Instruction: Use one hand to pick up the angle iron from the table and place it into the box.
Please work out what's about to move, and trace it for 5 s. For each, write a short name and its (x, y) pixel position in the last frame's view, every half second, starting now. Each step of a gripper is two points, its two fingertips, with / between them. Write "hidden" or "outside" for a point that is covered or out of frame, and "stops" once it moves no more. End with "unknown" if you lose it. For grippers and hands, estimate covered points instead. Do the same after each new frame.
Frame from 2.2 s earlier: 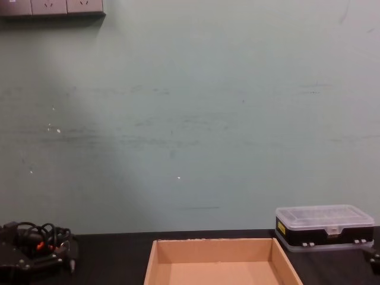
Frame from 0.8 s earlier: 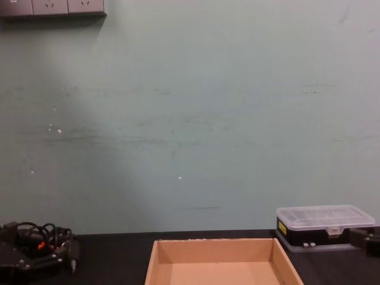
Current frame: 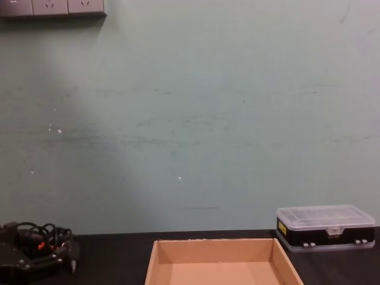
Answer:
silver angle iron bracket: hidden hidden hidden hidden hidden hidden hidden (312, 261) (266, 240) (229, 229) (230, 261)
robot's right gripper: outside outside outside outside outside outside outside (283, 252)/(296, 240) (233, 199)/(248, 191) (202, 222)/(217, 213) (206, 255)/(222, 245)

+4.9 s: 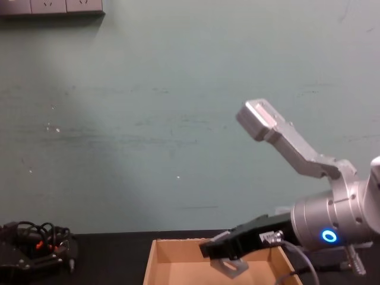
silver angle iron bracket: (228, 256) (237, 278) stops
robot's right gripper: (205, 250)/(220, 240) (215, 274)/(230, 263) (213, 275)/(231, 261) (206, 277)/(239, 252) (211, 235)/(244, 215) (247, 243)/(266, 215) outside outside outside outside outside

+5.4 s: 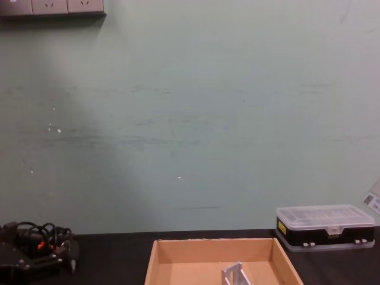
silver angle iron bracket: hidden hidden hidden (241, 256) (200, 231) (182, 253) (182, 264) (178, 272) (181, 271) stops
robot's right gripper: outside outside outside (243, 219)/(245, 216) (203, 218)/(206, 215) (184, 240)/(187, 237) (182, 252)/(185, 248) (175, 256)/(187, 242) (168, 264)/(193, 236) (171, 242)/(201, 215) outside/(210, 247)

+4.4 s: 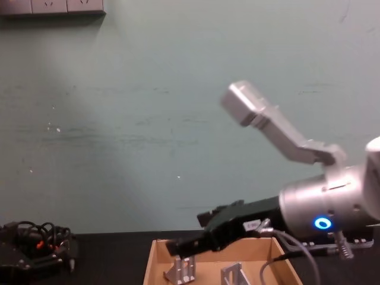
silver angle iron bracket: hidden hidden hidden hidden hidden hidden hidden hidden hidden (194, 241) (195, 250)
robot's right gripper: (171, 250)/(200, 222) (183, 268)/(209, 233) outside outside outside outside outside outside outside (163, 252)/(177, 237) (171, 246)/(186, 233)

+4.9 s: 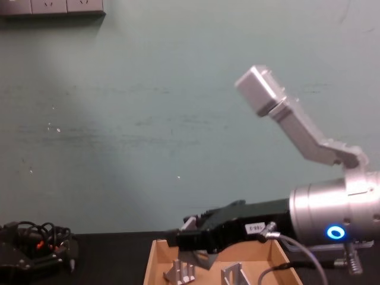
silver angle iron bracket: (195, 246) (192, 265) (191, 277) (190, 282) hidden (188, 283) stops
robot's right gripper: (170, 240)/(186, 227) (170, 266)/(185, 253) (167, 278)/(183, 264) (171, 280)/(186, 266) outside/(191, 261) (157, 282)/(190, 252) (182, 217)/(218, 194) (244, 229)/(282, 209) (253, 241)/(291, 221) stops

